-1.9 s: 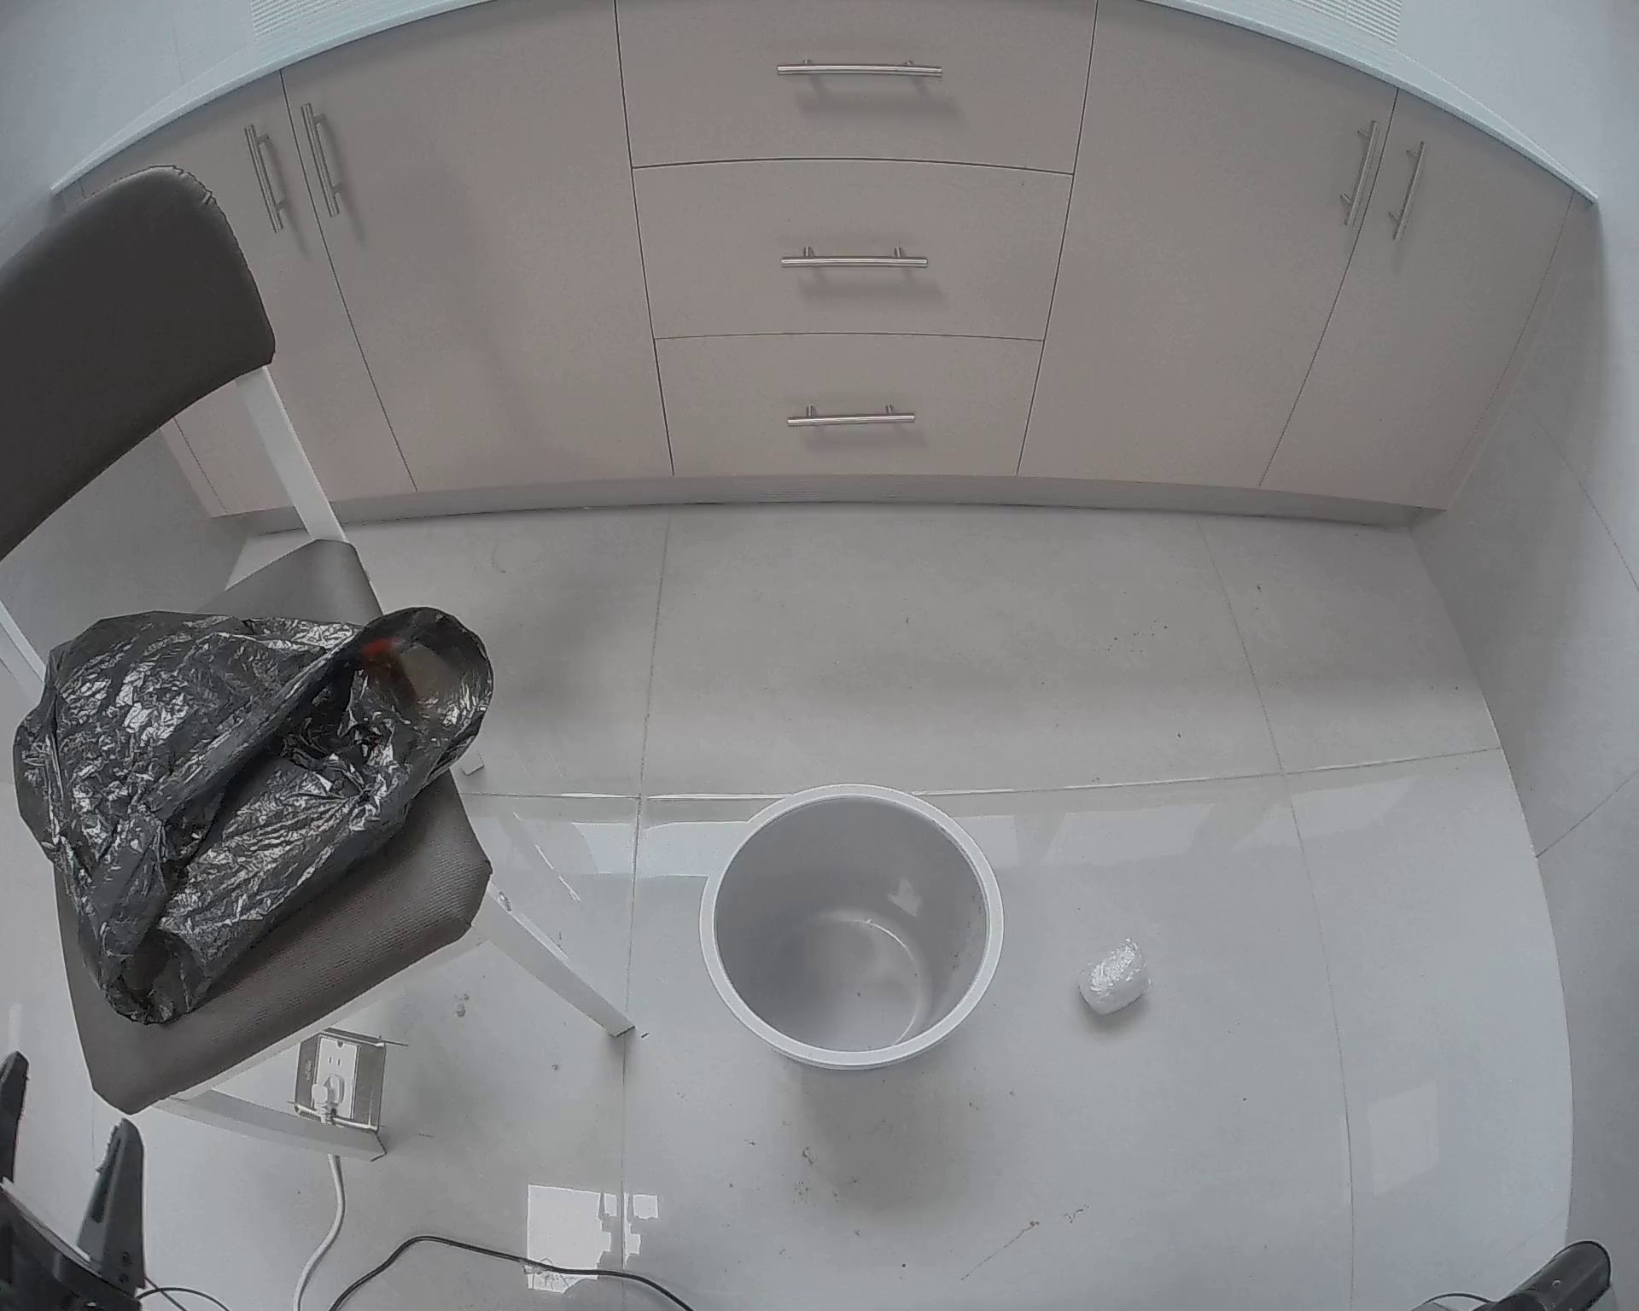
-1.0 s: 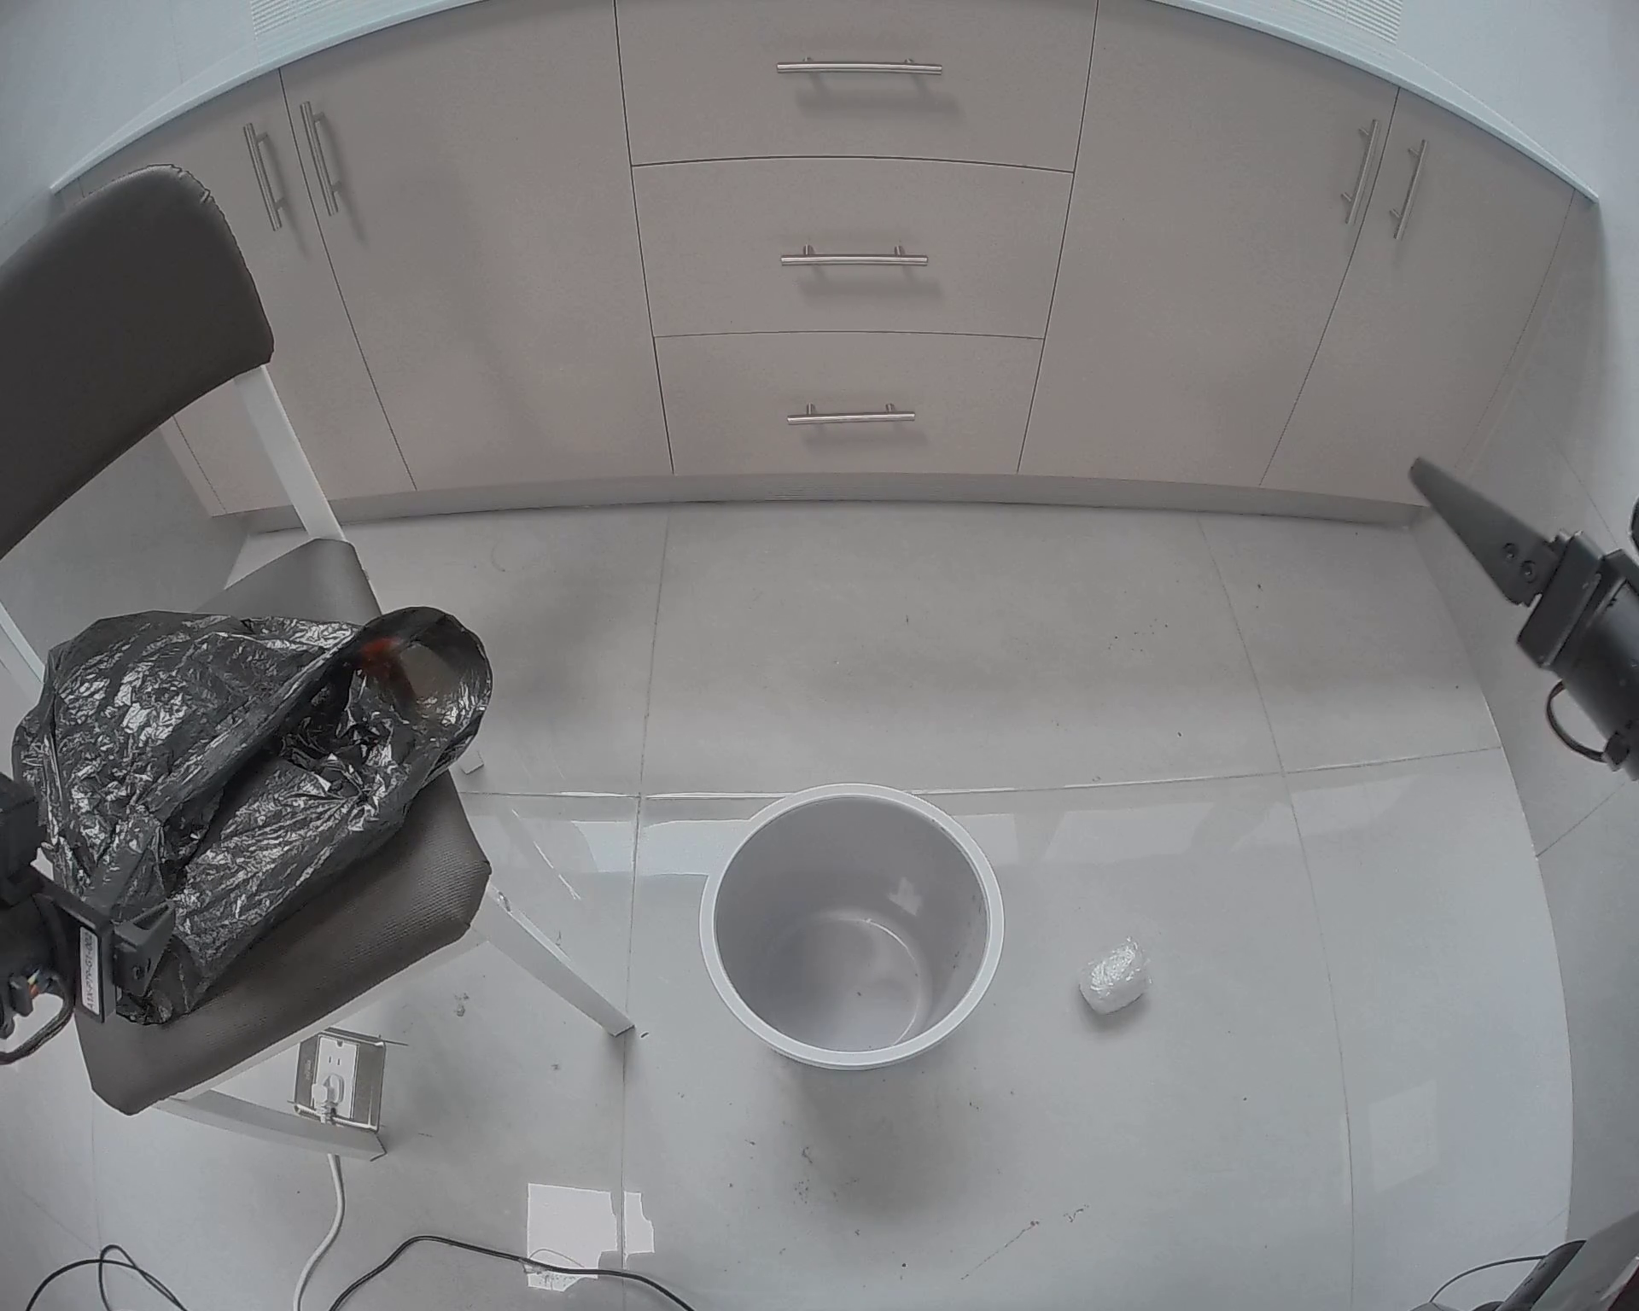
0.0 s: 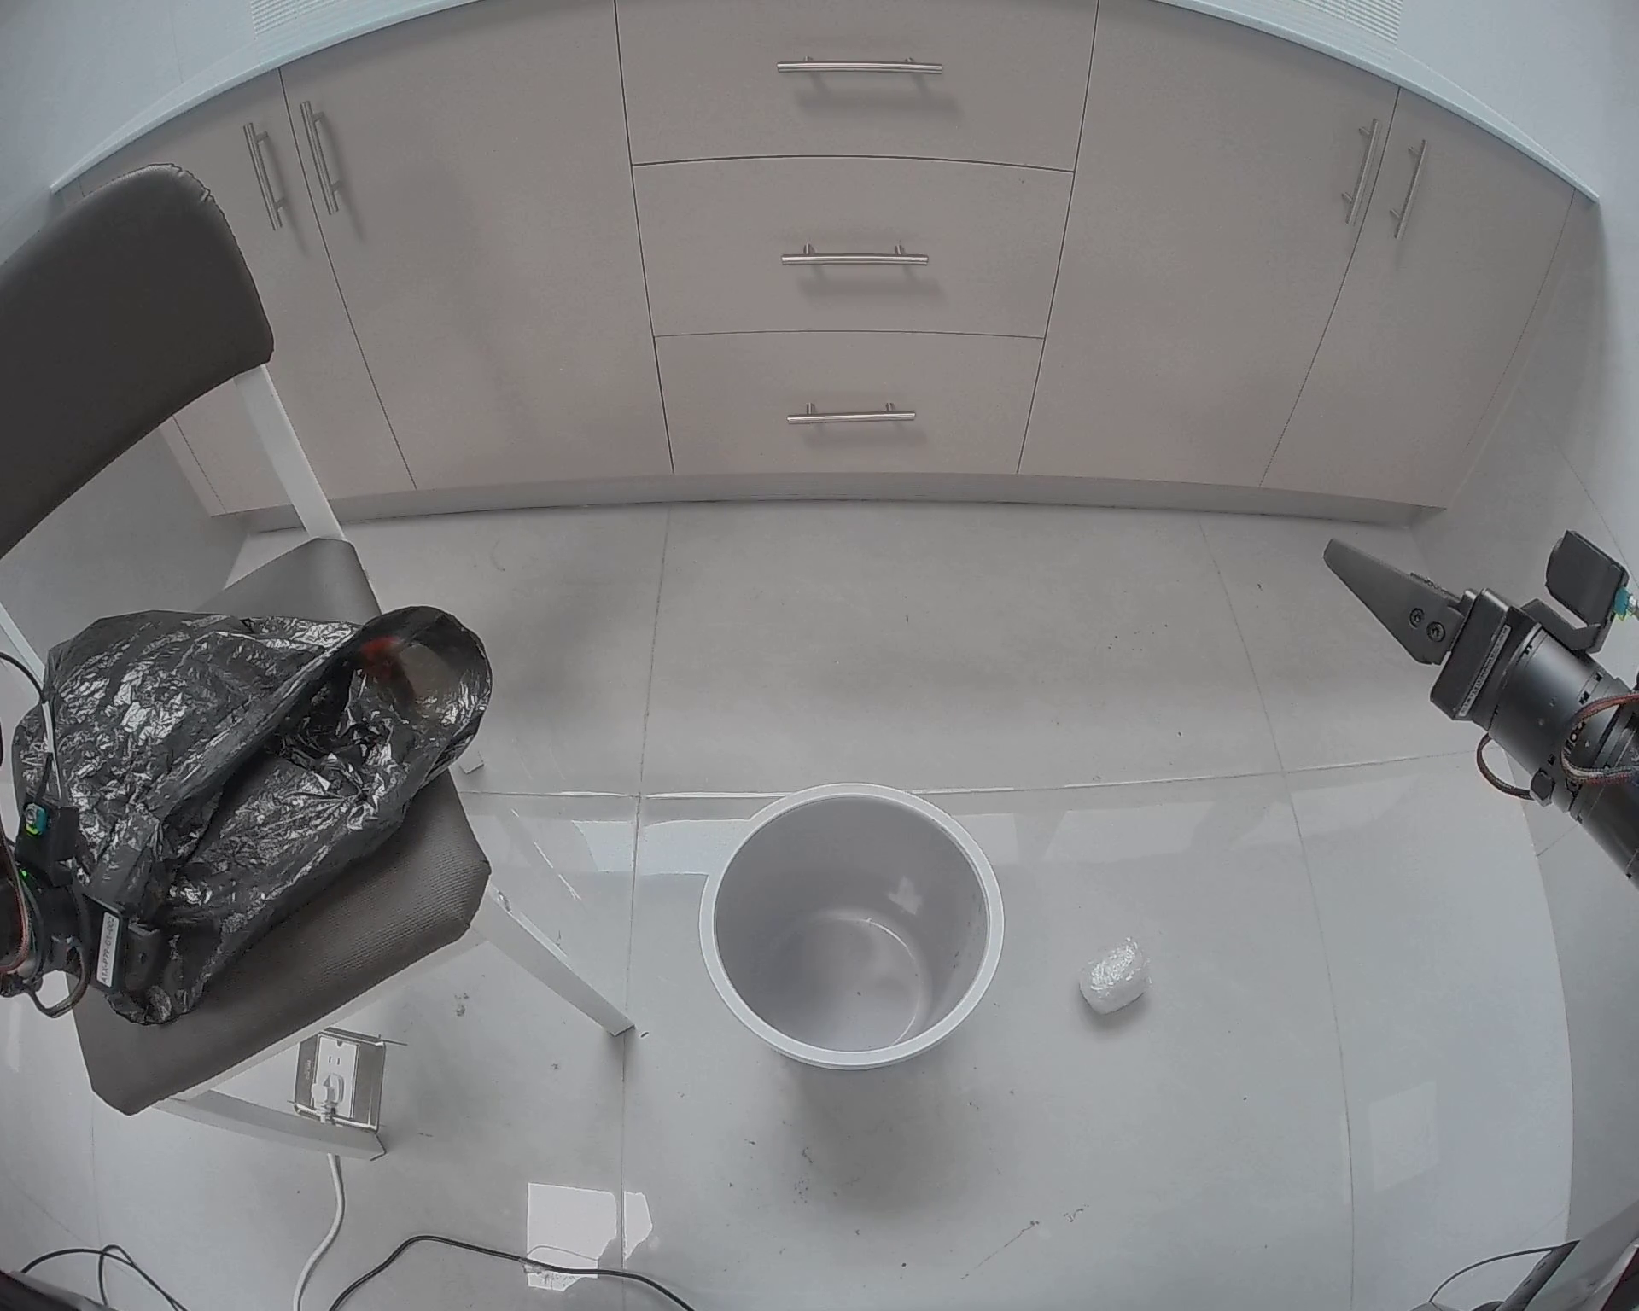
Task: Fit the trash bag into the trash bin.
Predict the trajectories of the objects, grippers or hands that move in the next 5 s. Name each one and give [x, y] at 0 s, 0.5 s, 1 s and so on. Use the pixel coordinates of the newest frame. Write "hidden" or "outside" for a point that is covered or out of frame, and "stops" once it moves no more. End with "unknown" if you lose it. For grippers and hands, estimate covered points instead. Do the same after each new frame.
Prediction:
black plastic trash bag: [236, 781] [241, 772] [285, 761] [353, 763] [512, 717] [602, 758] [587, 735] [607, 799] [604, 764] [655, 800] [788, 856]
robot's left gripper: [87, 908] [85, 898] [135, 857] [250, 776] [413, 583] [465, 624] [459, 622] [490, 703] [496, 755] [536, 772] [740, 772]
robot's right gripper: [1408, 588] [1408, 587] [1407, 598] [1374, 629] [1311, 677] [1243, 756] [1116, 918] [1034, 878] [999, 848] [1064, 840] [1155, 780]

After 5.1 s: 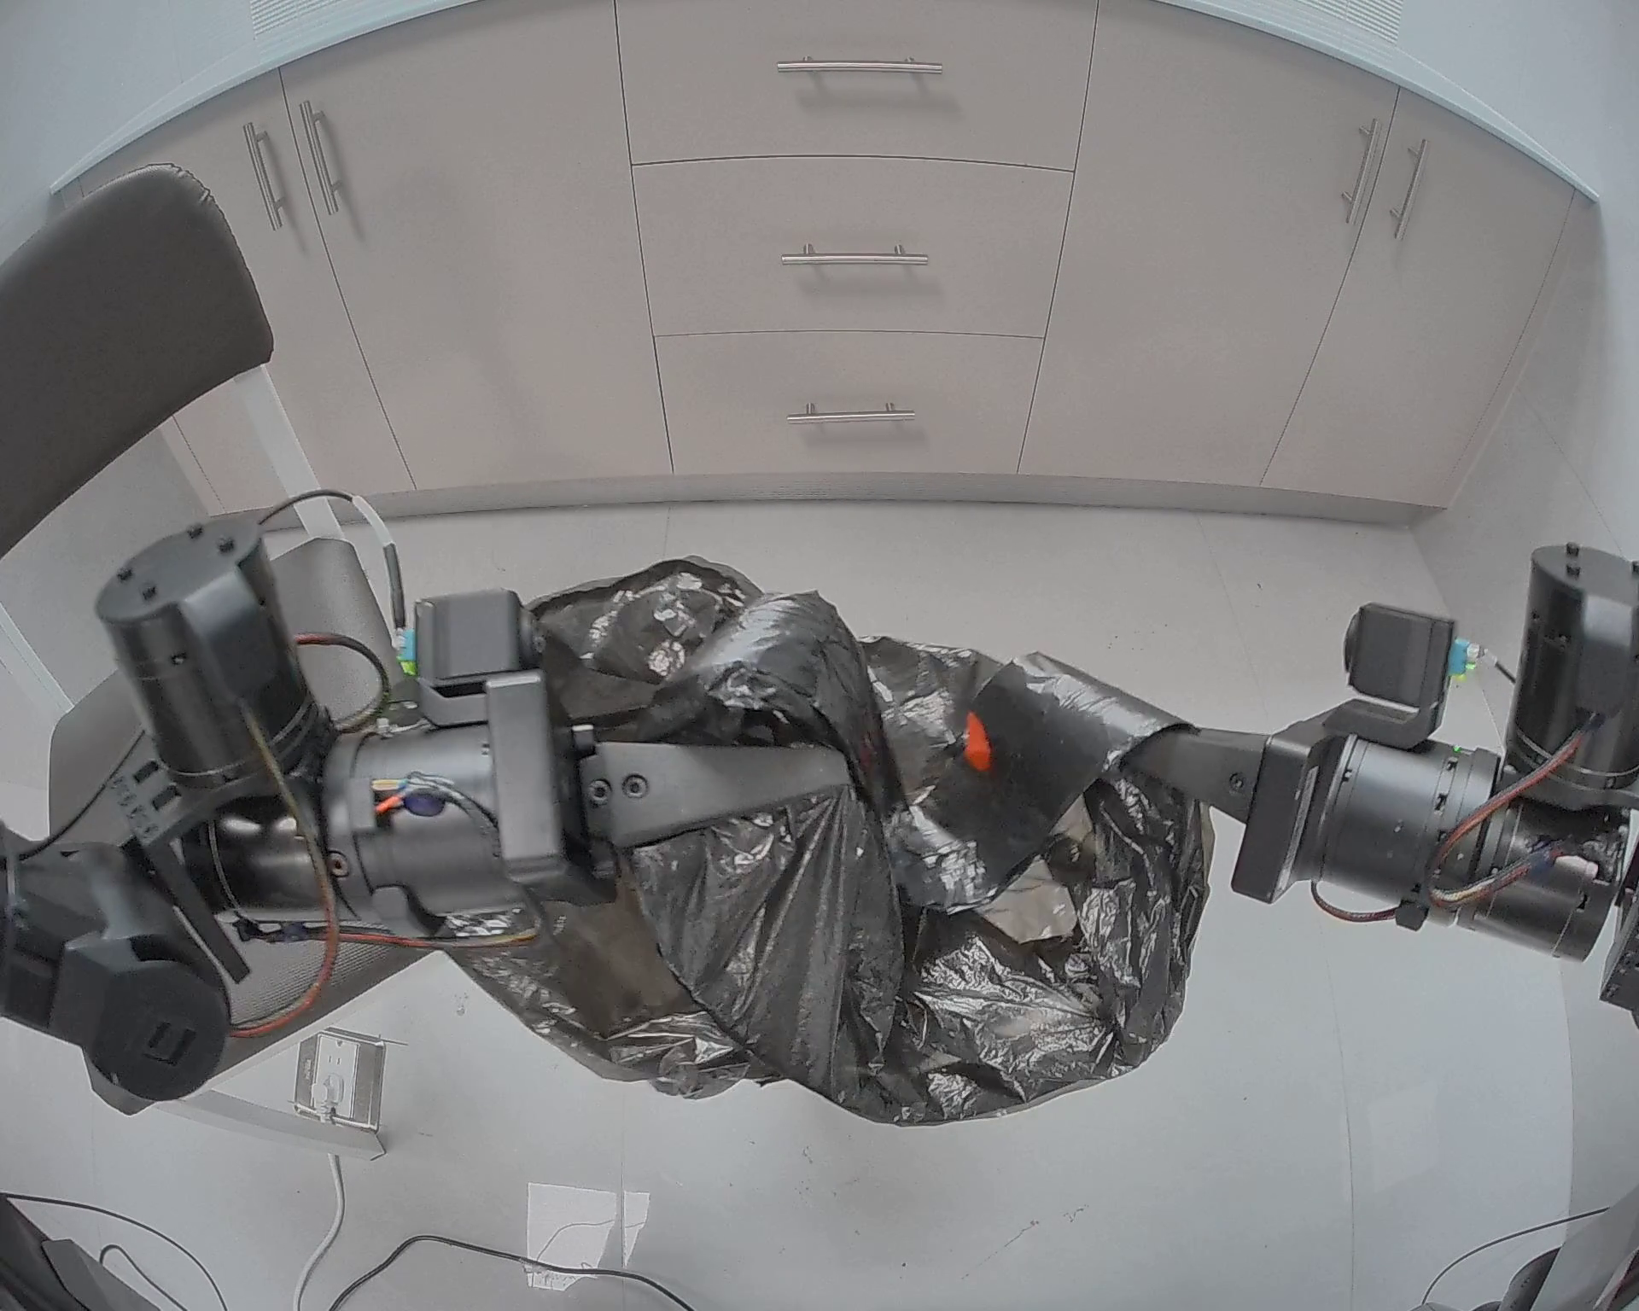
black plastic trash bag: [819, 860] [988, 837] [1029, 848] [964, 863] [899, 878] [862, 872] [866, 870] [890, 868] [914, 865] [938, 861] [939, 860]
robot's left gripper: [769, 780] [830, 855] [871, 905] [853, 916] [801, 878] [790, 841] [796, 867] [870, 926] [895, 946] [917, 974] [927, 980]
robot's right gripper: [1170, 743] [1216, 629] [1216, 607] [1059, 655] [963, 694] [949, 703] [980, 716] [1052, 702] [1070, 691] stops

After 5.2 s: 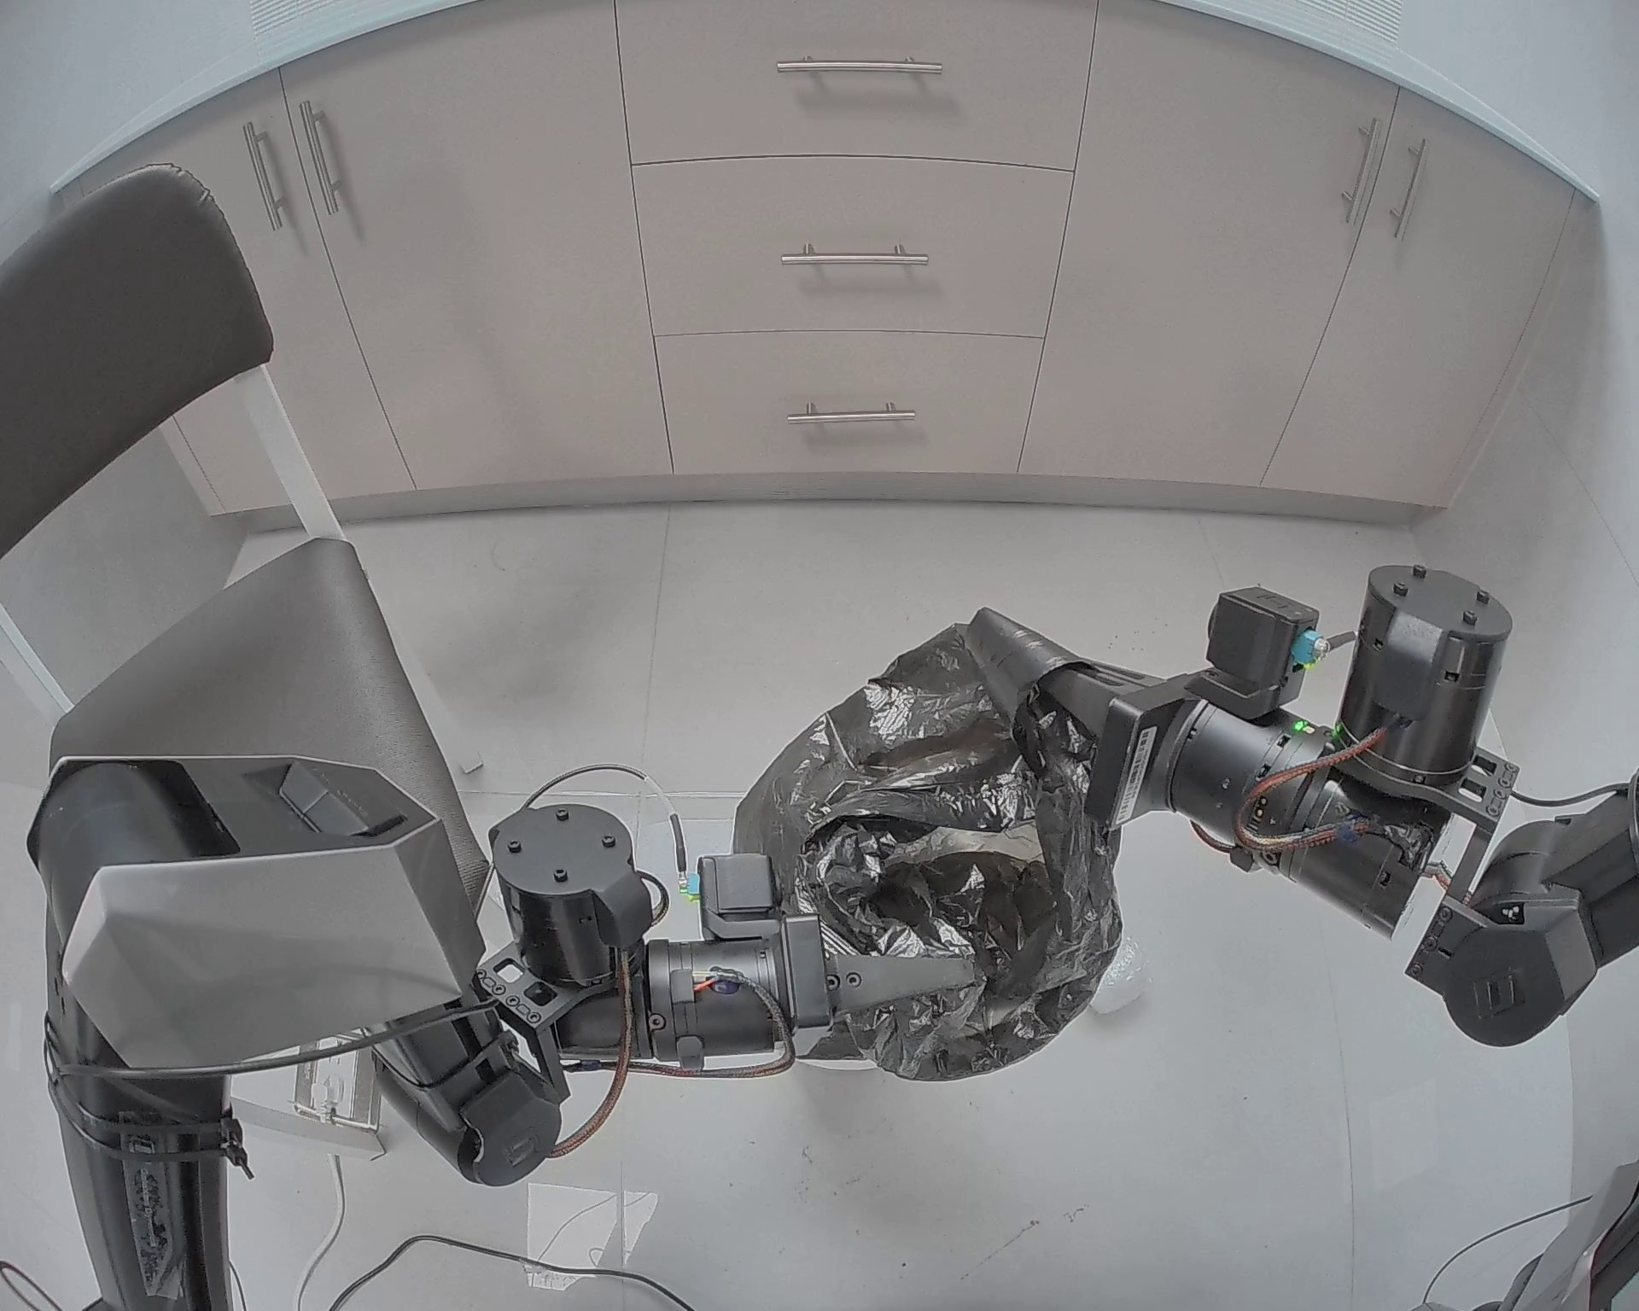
black plastic trash bag: [937, 860] [942, 858] [942, 858] [935, 853] [893, 864] [858, 876] [841, 896] [825, 915] [825, 910] [830, 928] [849, 942]
robot's left gripper: [926, 976] [929, 979] [932, 982] [929, 977] [854, 948] [794, 931] [778, 939] [737, 955] [728, 946] [719, 978] [735, 1036]
robot's right gripper: [1081, 679] [1092, 669] [1092, 668] [1065, 668] [1006, 721] [968, 749] [962, 789] [994, 871] [988, 818] [1044, 886] [1065, 906]

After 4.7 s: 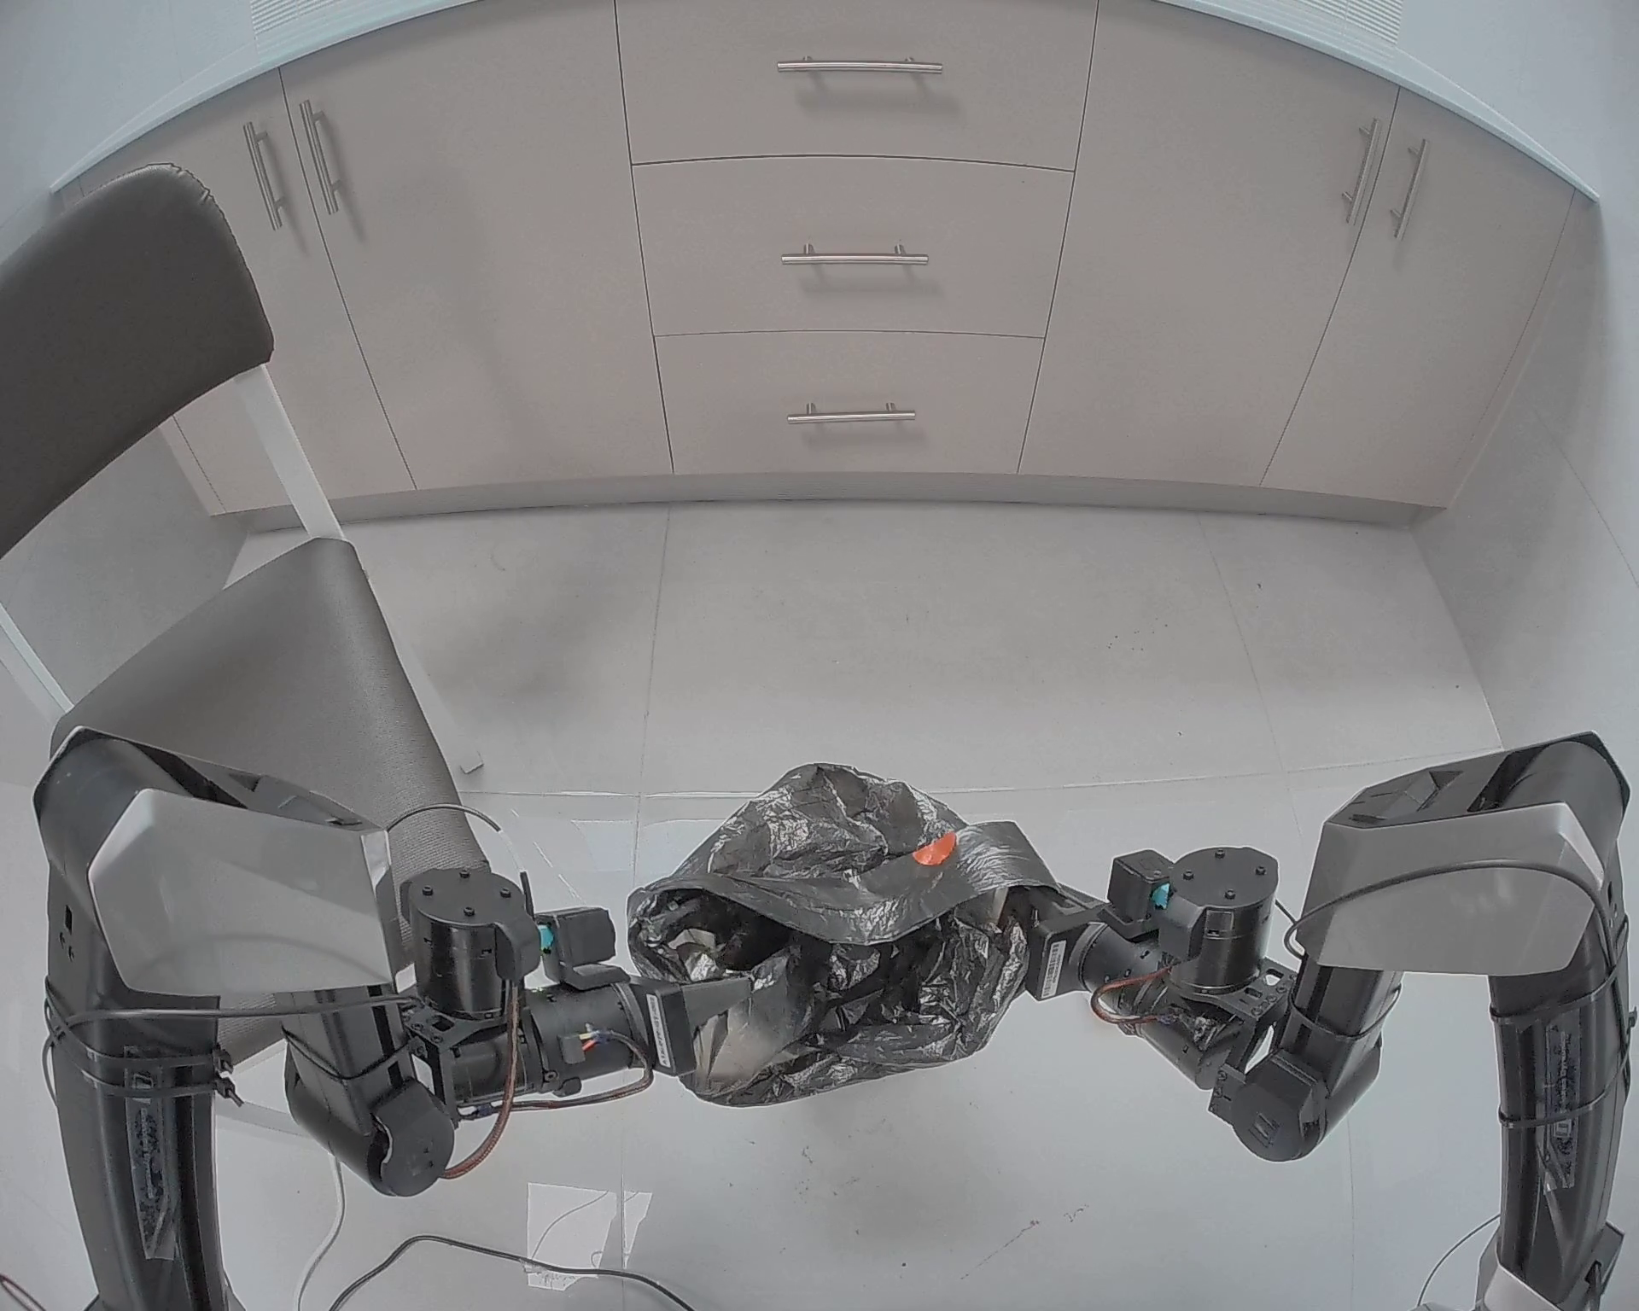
black plastic trash bag: [840, 935] [855, 947] [868, 945] [868, 945] [863, 945] [863, 945] [860, 945] [856, 945] [854, 933] [853, 915] [852, 902]
robot's left gripper: [719, 993] [731, 1036] [736, 1002] [735, 997] [738, 986] [742, 980] [741, 980] [739, 979] [719, 940] [706, 915] [691, 881]
robot's right gripper: [1057, 898] [1075, 906] [1089, 905] [1090, 913] [1071, 868] [957, 903] [929, 910] [941, 864] [944, 807] [937, 752] [922, 721]

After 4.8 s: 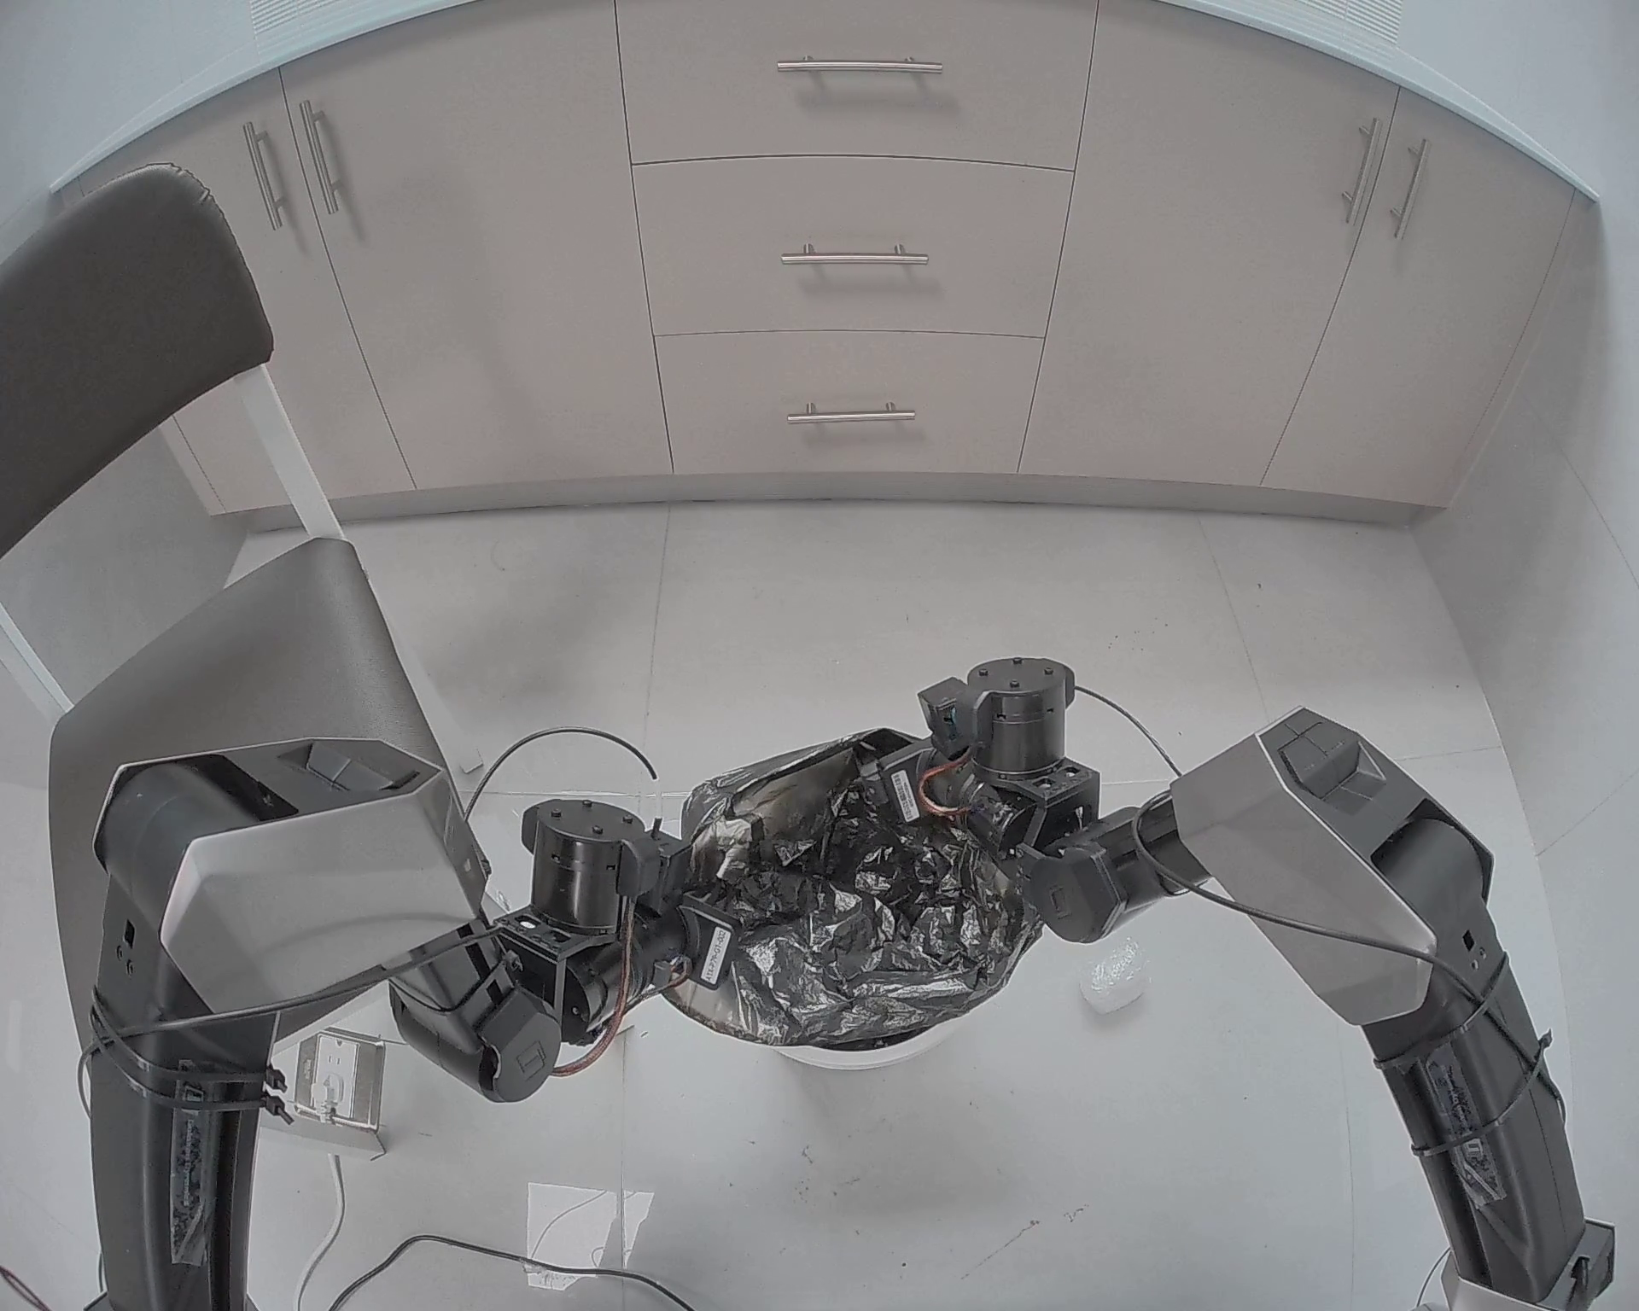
robot's left gripper: [700, 893] [683, 883] [673, 879] [671, 870] [669, 887] [652, 902] [643, 931] [643, 946] stops
robot's right gripper: [929, 731] [917, 748] [922, 763] [920, 691] [930, 745] [964, 812] [1046, 936] [1022, 933] [1013, 959] [964, 968] [969, 993]

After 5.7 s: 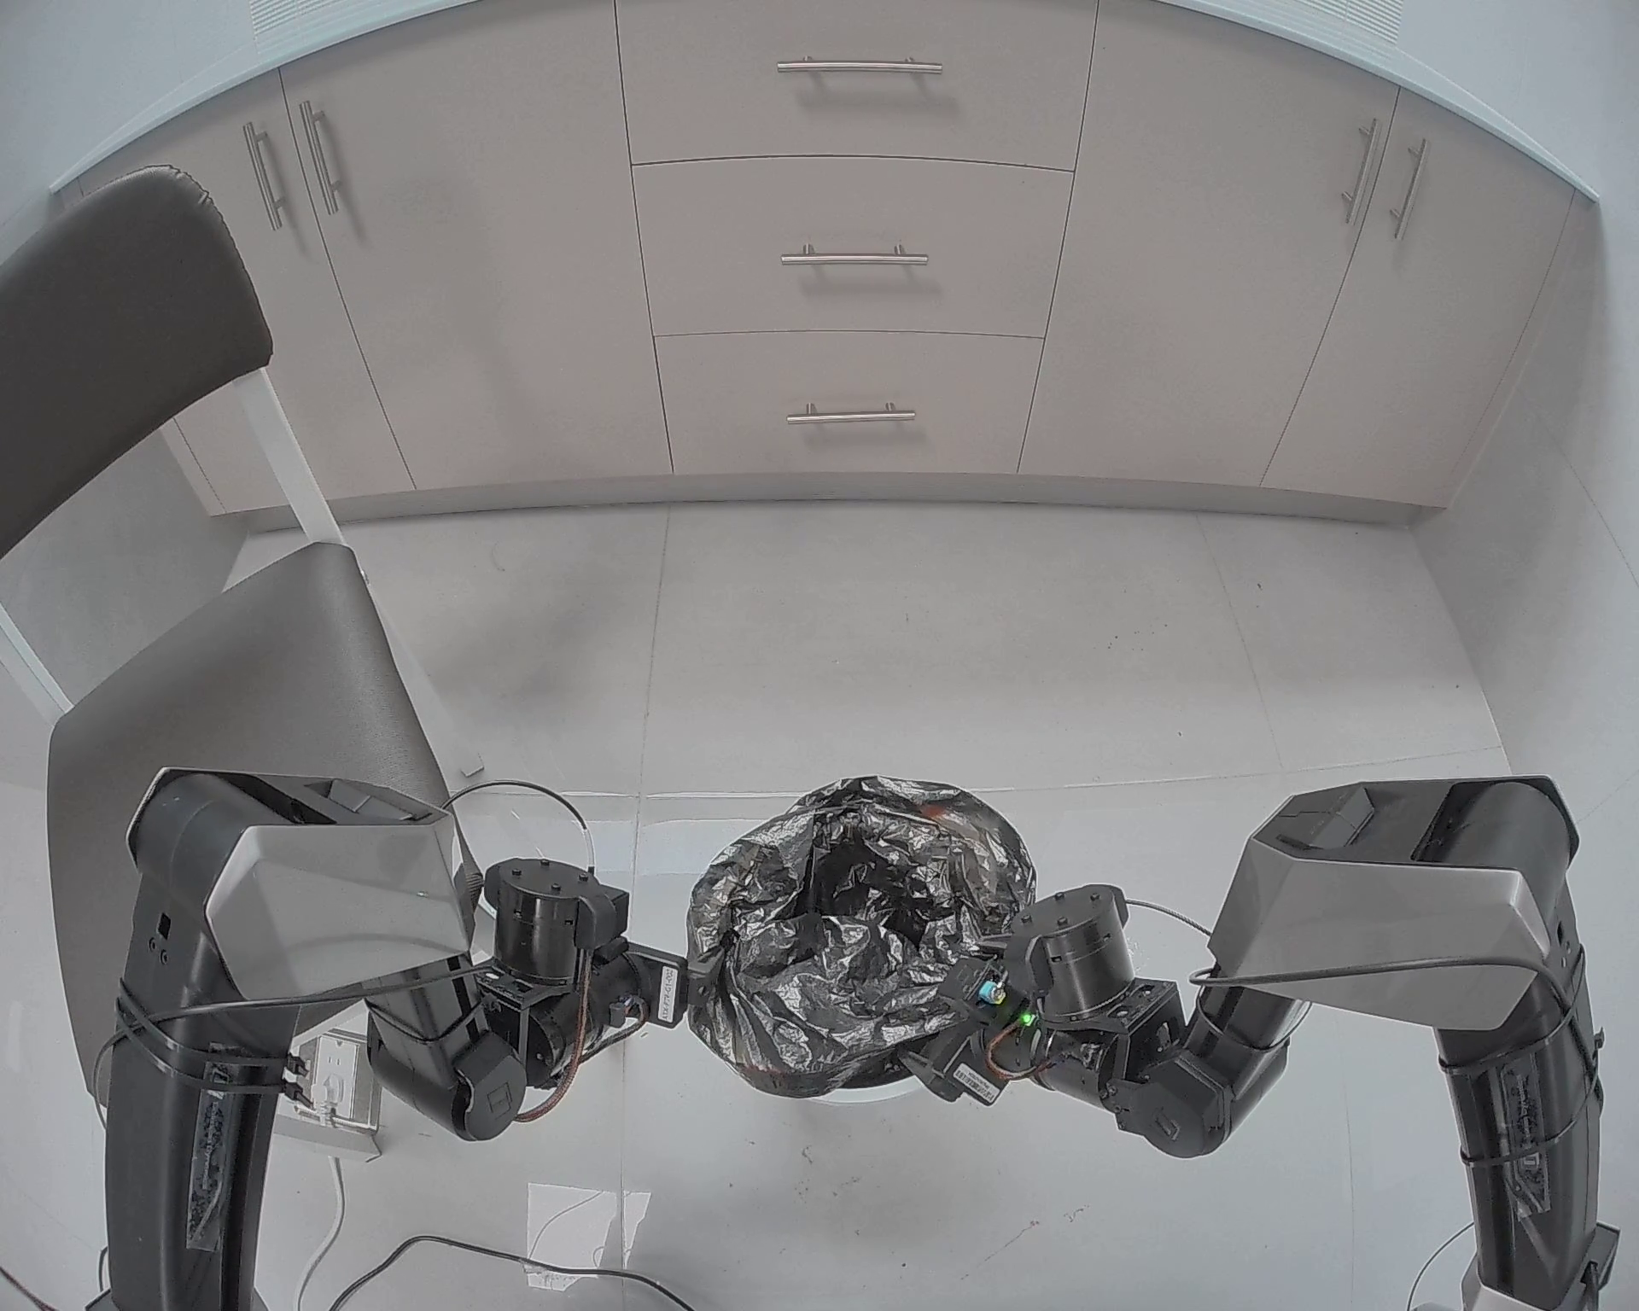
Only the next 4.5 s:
black plastic trash bag: [860, 935] [860, 946] [859, 957] [858, 966] stops
robot's left gripper: [646, 947] [647, 949] [647, 950] [648, 948] [649, 950] [648, 951] [650, 954] [652, 955] [647, 971] [634, 999]
robot's right gripper: [963, 1002] [960, 1004] [968, 1052] [980, 1114] [987, 1126] [1024, 1057] [1076, 919] [1082, 899] [1071, 881] [1031, 891]

